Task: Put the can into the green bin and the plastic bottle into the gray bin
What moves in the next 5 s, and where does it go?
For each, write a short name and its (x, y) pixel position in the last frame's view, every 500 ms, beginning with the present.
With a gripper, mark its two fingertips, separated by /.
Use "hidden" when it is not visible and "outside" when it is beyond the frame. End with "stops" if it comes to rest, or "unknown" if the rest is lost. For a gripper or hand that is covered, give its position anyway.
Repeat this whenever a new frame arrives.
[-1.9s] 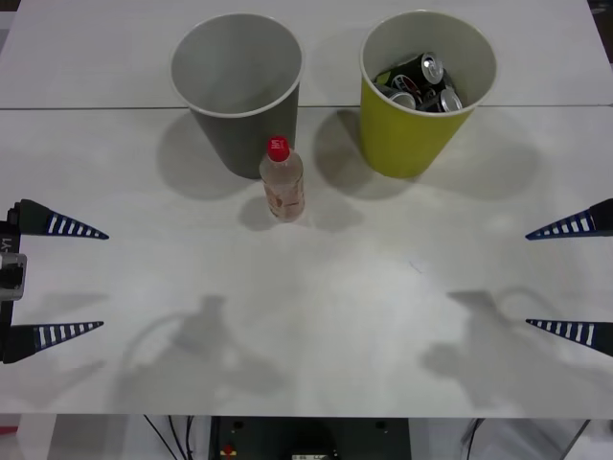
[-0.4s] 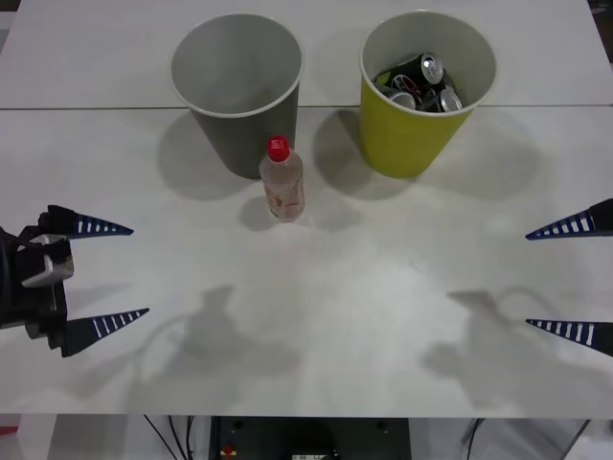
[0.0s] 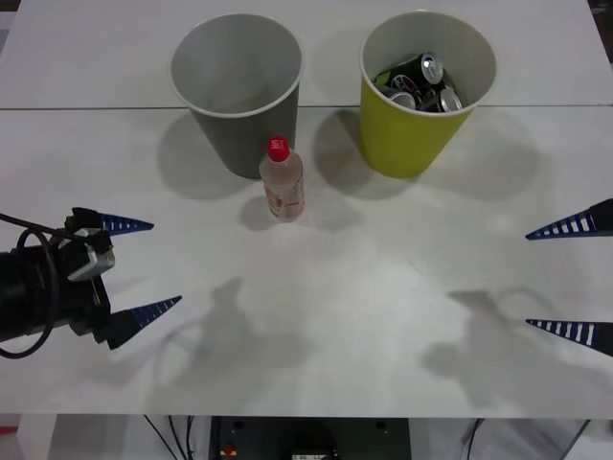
robot's left gripper: (173, 298)/(148, 232) (206, 271)/(164, 220) (220, 248)/(169, 206) (241, 242)/(189, 205) (262, 238)/(208, 206) (278, 229)/(222, 205) (285, 219)/(227, 200) (298, 214)/(239, 200) (304, 205)/(246, 195) (309, 195)/(252, 187) (310, 185)/(254, 178)

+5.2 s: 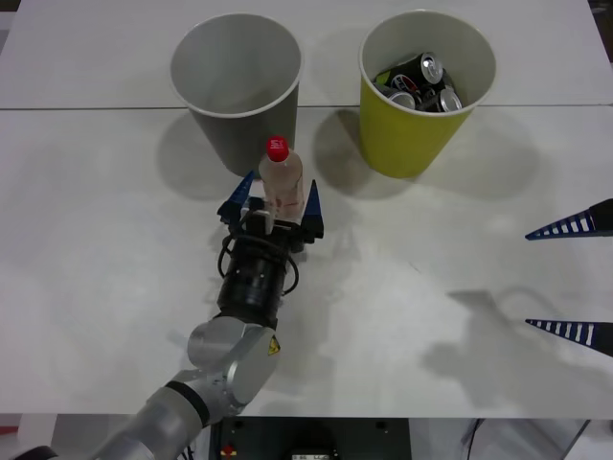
clear plastic bottle with red cap: (283, 182) (280, 182) (278, 181) (276, 185) (265, 190) (232, 201) (189, 207) (153, 198) (121, 160) (108, 93) (133, 50)
robot's left gripper: (311, 181)/(255, 174) (311, 176)/(255, 169) (297, 175)/(270, 171) (289, 177)/(277, 175) (279, 183)/(266, 181) (247, 200)/(234, 195) (201, 220)/(189, 212) (160, 219)/(150, 209) (134, 181)/(124, 170) (120, 111)/(111, 98) (146, 44)/(137, 33)

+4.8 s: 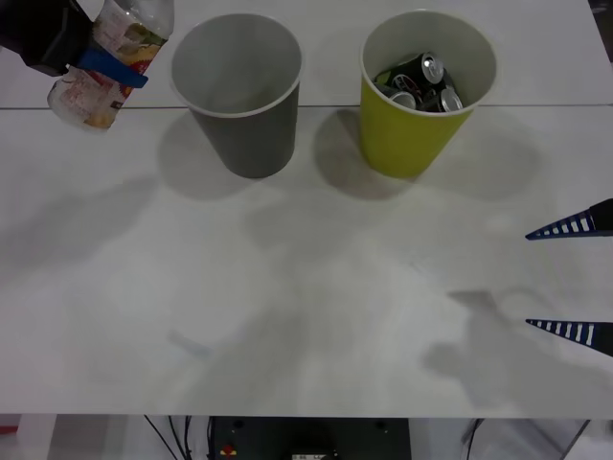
clear plastic bottle with red cap: (114, 55) (162, 43) (209, 32) (248, 22) (248, 22) (229, 68) (231, 86) (236, 89) (233, 104) stops
robot's left gripper: (133, 70)/(123, 58) (176, 22)/(166, 13) (231, 24)/(220, 14) (261, 23)/(250, 14) (267, 25)/(245, 7) (261, 31)/outside (197, 36)/(154, 2) (154, 106)/(113, 59) (140, 179)/(108, 119) (129, 249)/(112, 181) (132, 290)/(126, 219)

